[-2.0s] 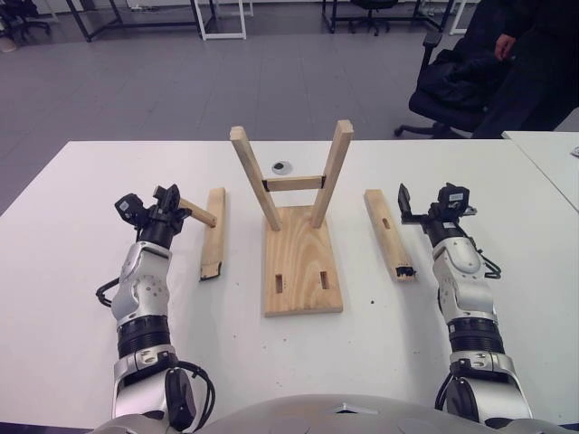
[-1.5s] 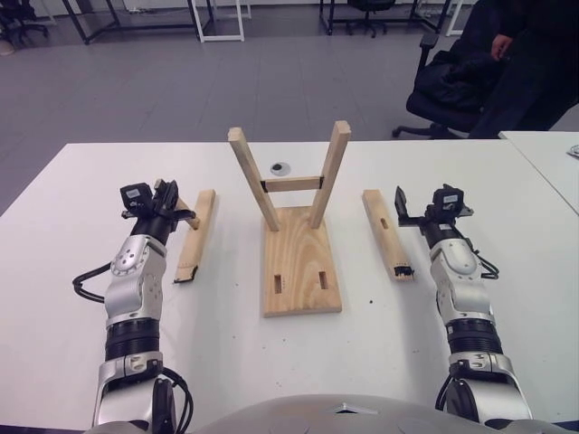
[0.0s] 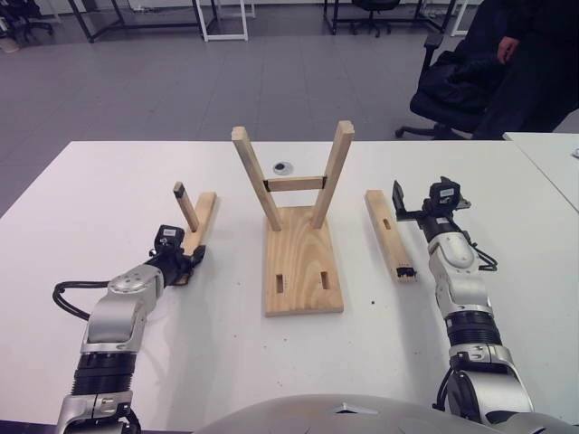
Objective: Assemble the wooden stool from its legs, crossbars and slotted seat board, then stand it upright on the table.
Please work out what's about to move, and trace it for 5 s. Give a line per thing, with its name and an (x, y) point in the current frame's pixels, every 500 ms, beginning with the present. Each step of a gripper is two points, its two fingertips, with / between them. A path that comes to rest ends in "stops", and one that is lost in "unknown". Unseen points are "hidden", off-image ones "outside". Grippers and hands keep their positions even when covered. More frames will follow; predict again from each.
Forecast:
wooden seat board with two legs attached: (299, 235) (299, 235) (299, 235) (299, 235) (299, 235) (299, 236) (299, 237) (311, 218) (321, 219) (327, 214) (333, 210)
wooden leg with crossbar: (193, 231) (139, 129) (238, 98) (302, 88) (355, 168) (389, 228) (381, 236) (379, 210) (391, 214) (392, 210) (393, 206)
left gripper: (178, 244)/(204, 245) (126, 164)/(157, 164) (212, 128)/(242, 143) (266, 114)/(294, 138) (257, 159)/(286, 186) (245, 208)/(275, 236) (237, 253)/(261, 278) (273, 240)/(298, 263) (268, 241)/(294, 261) (264, 231)/(291, 251) (261, 222)/(289, 241)
right gripper: (395, 180)/(441, 176) (425, 112)/(468, 118) (382, 42)/(414, 44) (343, 16)/(367, 14) (380, 114)/(399, 115) (409, 185)/(426, 188) (402, 195)/(418, 196) (392, 165)/(408, 168) (406, 175)/(424, 177) (415, 136)/(441, 137) (424, 97)/(457, 98)

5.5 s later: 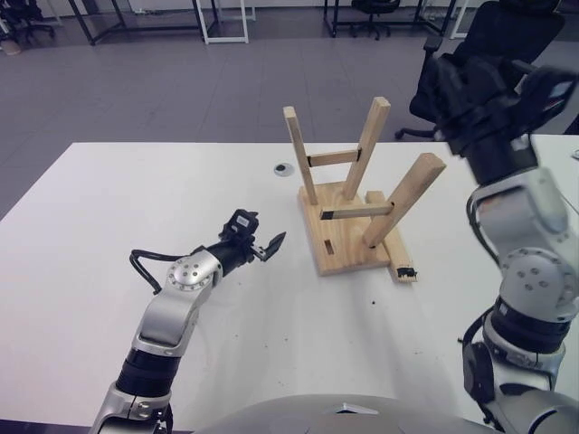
wooden seat board with two legs attached: (339, 205) (338, 204) (336, 203) (336, 203) (336, 203) (336, 203) (334, 202) (331, 202) (327, 202) (311, 204) (308, 203)
wooden leg with crossbar: (394, 202) (391, 202) (388, 202) (386, 202) (386, 202) (386, 202) (383, 202) (375, 203) (367, 204) (345, 209) (342, 207)
wooden leg with slot: (391, 235) (394, 236) (397, 238) (418, 154) (404, 33) (334, 47) (313, 78) (289, 132) (266, 187) (247, 207) (260, 202)
left gripper: (258, 212)/(286, 231) (249, 205)/(279, 222) (241, 197)/(272, 213) (246, 116)/(274, 124) (263, 0)/(286, 0) (266, 0)/(289, 0) (255, 25)/(278, 24) (238, 86)/(258, 83) (221, 147)/(239, 143) (212, 166)/(229, 161) (235, 160)/(251, 155)
right gripper: (432, 58)/(473, 58) (414, 128)/(449, 126) (396, 199)/(425, 195) (400, 159)/(432, 146) (389, 52)/(427, 24) (335, 83)/(365, 49) (331, 114)/(358, 81) (342, 167)/(366, 137) (353, 219)/(374, 194) (343, 248)/(361, 224) (340, 239)/(360, 215)

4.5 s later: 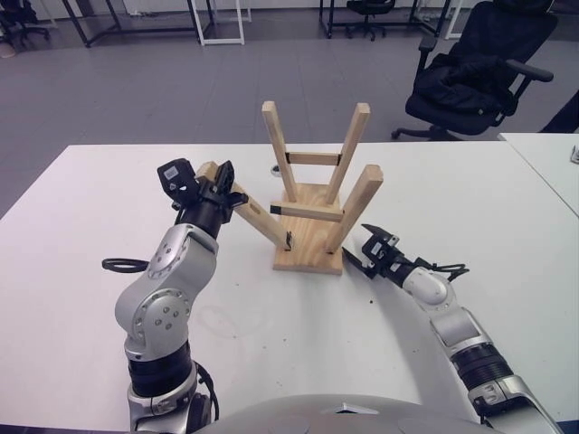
wooden seat board with two legs attached: (311, 204) (308, 203) (314, 202) (318, 201) (315, 199) (316, 198) (316, 199) (308, 227) stops
wooden leg with crossbar: (345, 209) (342, 207) (349, 206) (355, 205) (351, 203) (354, 203) (353, 204) (289, 246) (287, 247) (288, 246) (283, 248)
wooden leg with slot: (247, 207) (260, 202) (274, 200) (279, 199) (273, 199) (273, 198) (274, 199) (231, 203) (229, 203) (232, 204) (227, 203)
left gripper: (212, 166)/(229, 161) (235, 160)/(251, 155) (255, 156)/(271, 152) (263, 156)/(279, 152) (246, 138)/(282, 143) (242, 42)/(280, 57) (235, 79)/(270, 94) (162, 156)/(194, 164) (142, 96)/(182, 106) (200, 82)/(233, 101) (139, 111)/(178, 123)
right gripper: (343, 248)/(361, 224) (340, 239)/(360, 215) (299, 106)/(342, 66) (291, 185)/(307, 159) (292, 187)/(306, 156) (378, 70)/(421, 50) (377, 117)/(407, 110) (309, 231)/(315, 193) (416, 142)/(446, 131) (377, 124)/(403, 122) (361, 177)/(380, 160)

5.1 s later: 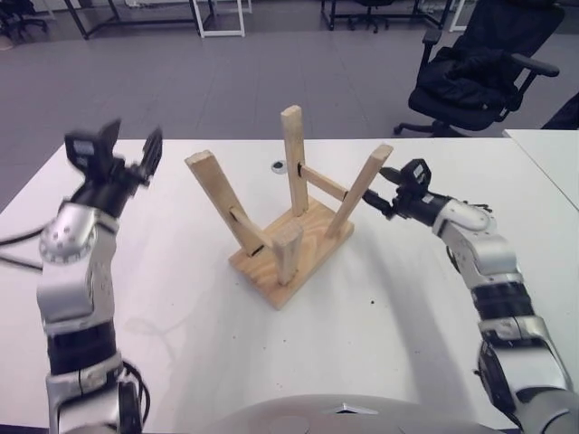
wooden seat board with two legs attached: (305, 227) (309, 235) (324, 234) (335, 231) (327, 222) (318, 244) (324, 222) (329, 199) (331, 203) (327, 247) (325, 256)
wooden leg with crossbar: (281, 249) (264, 251) (262, 237) (269, 228) (265, 174) (259, 194) (260, 168) (262, 141) (261, 155) (256, 232) (256, 255)
wooden leg with slot: (225, 203) (227, 196) (252, 183) (271, 177) (270, 200) (263, 223) (263, 208) (263, 193) (258, 215) (245, 294) (242, 318)
left gripper: (120, 118)/(160, 128) (184, 220)/(214, 230) (211, 251)/(237, 262) (234, 251)/(259, 263) (214, 217)/(241, 228) (204, 226)/(224, 245) (217, 207)/(233, 224) (230, 187)/(241, 203) (234, 189)/(243, 197) (227, 222)/(237, 213) (199, 217)/(217, 205)
right gripper: (361, 191)/(379, 169) (354, 226)/(370, 205) (365, 251)/(383, 232) (378, 259)/(397, 241) (387, 241)/(407, 221) (384, 259)/(396, 231) (384, 243)/(397, 218) (385, 227)/(398, 206) (388, 225)/(401, 213) (396, 246)/(407, 251) (404, 229)/(418, 241)

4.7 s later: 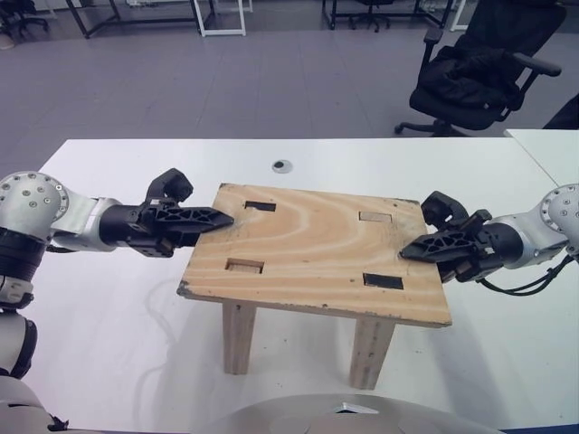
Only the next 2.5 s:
wooden seat board with two legs attached: (326, 265) (325, 251) (324, 236) (324, 231) stops
wooden leg with crossbar: (254, 262) (256, 251) (259, 240) stops
wooden leg with slot: (240, 325) (244, 312) (248, 299) (250, 294) stops
left gripper: (224, 235)/(234, 220) (182, 205)/(205, 196) (140, 174)/(176, 172) (121, 156)/(169, 157) (118, 160)/(167, 159) (116, 165)/(166, 165)
right gripper: (399, 254)/(410, 267) (407, 213)/(423, 224) (414, 172)/(436, 181) (407, 161)/(440, 162) (391, 161)/(427, 157) (383, 165)/(419, 158)

